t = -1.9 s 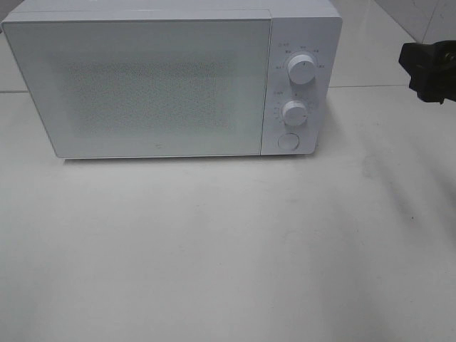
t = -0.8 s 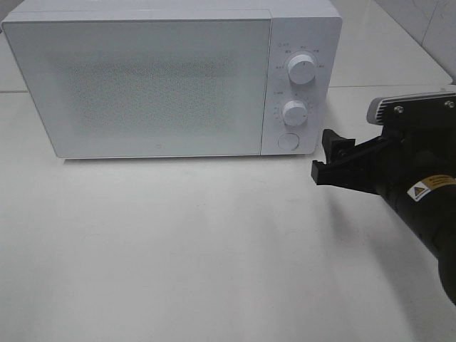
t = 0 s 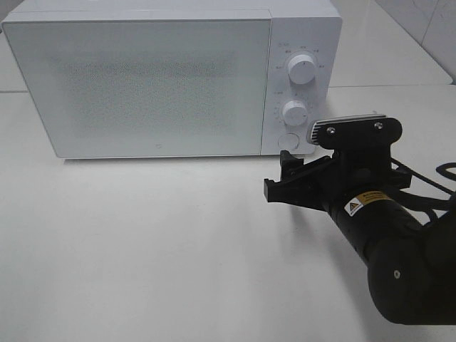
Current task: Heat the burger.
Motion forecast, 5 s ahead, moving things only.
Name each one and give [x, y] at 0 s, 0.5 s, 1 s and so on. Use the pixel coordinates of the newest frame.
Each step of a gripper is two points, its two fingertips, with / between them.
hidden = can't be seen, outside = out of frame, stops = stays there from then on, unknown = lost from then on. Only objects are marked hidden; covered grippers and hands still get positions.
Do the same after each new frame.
white microwave door: [142, 88] [142, 88] [142, 88] [142, 88] [142, 88] [142, 88] [142, 88] [142, 88] [140, 99] [130, 120] [97, 149]
right gripper: [289, 155]/[313, 158] [302, 156]/[317, 159] [315, 156]/[320, 160] [319, 155]/[319, 159] [310, 151]/[310, 155] [301, 146]/[301, 151] [295, 144]/[295, 148] [291, 142]/[291, 146] [288, 140]/[288, 144] stops

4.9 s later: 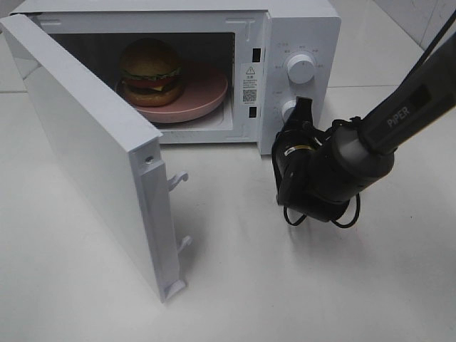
white microwave door: [98, 148] [90, 154] stops
right gripper: [287, 139]/[287, 143] [288, 140]/[288, 144] [281, 135]/[281, 140] [271, 158]/[271, 162] [267, 186]/[270, 189] [277, 182]/[280, 185] [286, 179]/[289, 181] [291, 180]/[294, 182] [266, 172]/[269, 175] [230, 152]/[233, 155] [209, 141]/[211, 145]

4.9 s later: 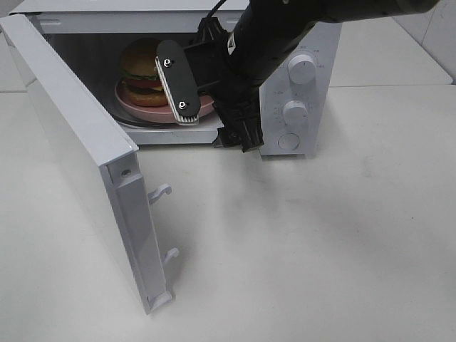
pink plate: [172, 92] [172, 92] [172, 92] [172, 92] [172, 92] [172, 95] [173, 96] [174, 96] [174, 99] [173, 106] [173, 107]
burger: [151, 73] [151, 73] [151, 73] [151, 73] [151, 73] [154, 74] [154, 76] [153, 77] [152, 80] [146, 89] [144, 92]
right gripper: [213, 143]/[216, 145] [196, 135]/[196, 142] [183, 126]/[181, 141] [176, 114]/[170, 136] [188, 107]/[182, 129] [189, 111]/[187, 120] [192, 112]/[190, 120] [195, 112]/[194, 120] [197, 114]/[196, 122] [198, 122]/[197, 129] [201, 125]/[200, 132]

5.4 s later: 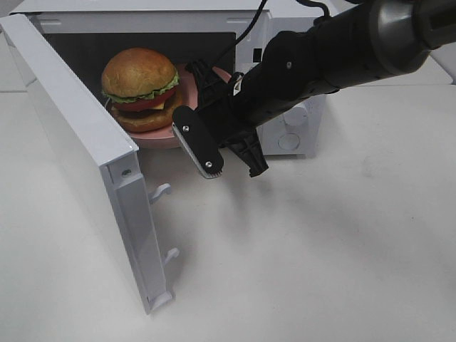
pink plate: [174, 106] [180, 110] [195, 112] [227, 120] [254, 130] [279, 140] [304, 150] [343, 150] [392, 147] [438, 139] hidden
burger: [142, 90] [148, 92] [166, 90] [195, 94] [221, 100] [245, 106] [269, 113] [307, 113] [363, 106] [428, 100] hidden
right gripper: [204, 125]/[202, 132] [214, 129]/[212, 136] [231, 135]/[230, 142] [253, 153]/[257, 162] [279, 169]/[285, 180] [306, 183]/[313, 198] [333, 197]/[341, 216] [368, 197]/[376, 217] [414, 183]/[420, 201] [446, 167]/[449, 184] [455, 177]/[455, 192]

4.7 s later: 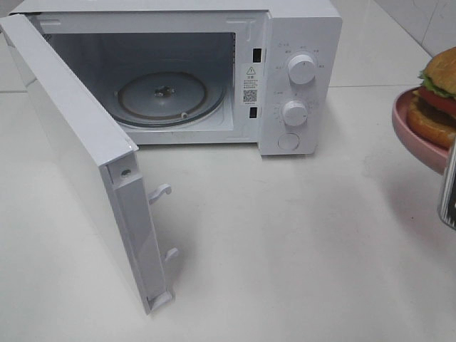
pink plate: [455, 134] hidden hidden hidden hidden [455, 246] stops
right gripper: [455, 160]/[455, 177] [455, 189]/[455, 202] [455, 213]/[455, 225] [455, 235]/[454, 247] [453, 254]/[450, 266] [453, 253]/[442, 262] [455, 237]/[429, 241] [455, 260]/[440, 272] [455, 264]/[450, 256] outside outside

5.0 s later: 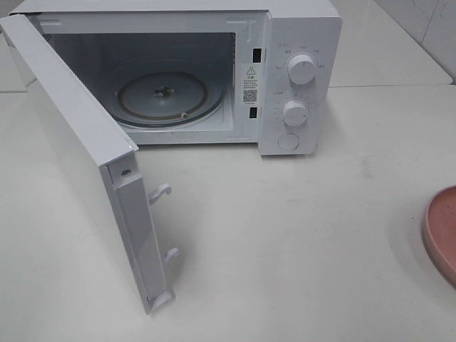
white microwave door: [90, 154] [90, 154] [90, 154] [90, 154] [90, 154] [90, 154] [90, 154] [90, 154] [90, 154] [105, 146] [127, 134]
left gripper: outside outside outside outside outside outside outside outside outside [43, 113]/[46, 121] [81, 115]/[84, 123]

